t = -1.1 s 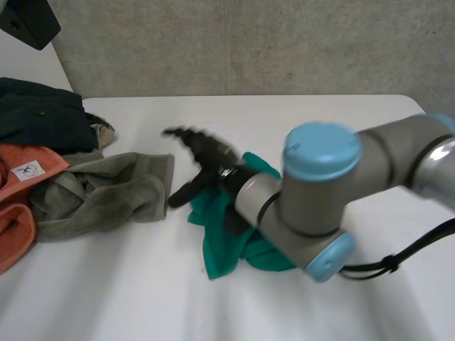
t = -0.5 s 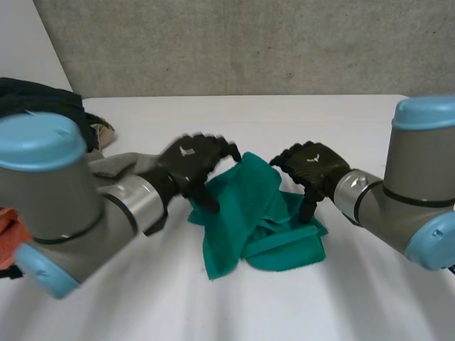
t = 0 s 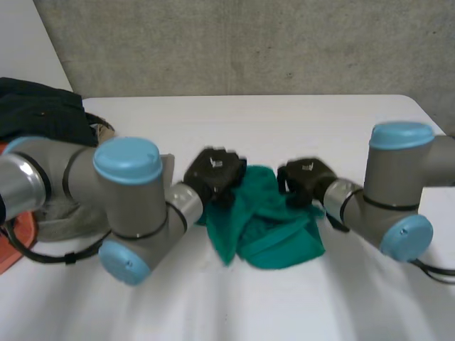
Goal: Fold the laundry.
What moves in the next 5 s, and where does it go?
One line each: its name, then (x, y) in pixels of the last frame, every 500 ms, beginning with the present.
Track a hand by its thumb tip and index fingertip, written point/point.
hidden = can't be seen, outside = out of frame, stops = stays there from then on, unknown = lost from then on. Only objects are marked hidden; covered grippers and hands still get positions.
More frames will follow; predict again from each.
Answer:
green towel: (260, 219) (264, 153) (253, 201) (250, 203) (251, 201) (261, 196) (274, 119) (269, 51) (255, 134) (250, 166) (253, 165)
left gloved robot hand: (230, 202)/(242, 175) (170, 91)/(173, 70) (155, 215)/(169, 172) (150, 253)/(168, 202) (149, 233)/(165, 196) (149, 178)/(161, 148) (153, 134)/(161, 101) outside (175, 210)/(188, 178) (171, 197)/(177, 168) (142, 188)/(150, 161)
right gloved robot hand: (291, 203)/(282, 190) (300, 94)/(289, 77) (300, 188)/(276, 143) (333, 201)/(313, 167) (354, 193)/(341, 179) (383, 146)/(372, 134) (414, 92)/(401, 78) outside (353, 198)/(344, 185) (355, 198)/(346, 186) (362, 207)/(351, 182)

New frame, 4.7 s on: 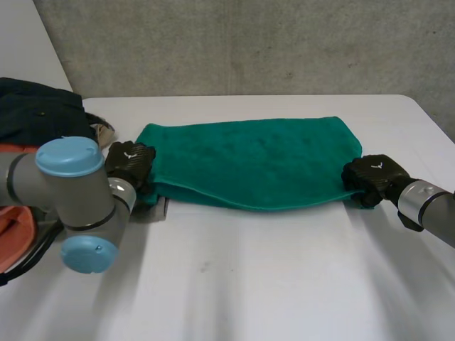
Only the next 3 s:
green towel: (250, 163) (255, 166) (253, 166) (257, 197) (268, 183) (273, 75) (266, 153)
left gloved robot hand: (149, 190)/(153, 163) (138, 186)/(149, 159) (136, 182)/(145, 156) (125, 259)/(144, 229) (148, 166)/(161, 145) (128, 52)/(135, 34) (135, 188)/(152, 162)
right gloved robot hand: (355, 198)/(346, 186) (366, 212)/(354, 179) (343, 200)/(338, 180) (418, 217)/(401, 203) (385, 156)/(369, 137) (415, 46)/(405, 33) (409, 174)/(394, 160)

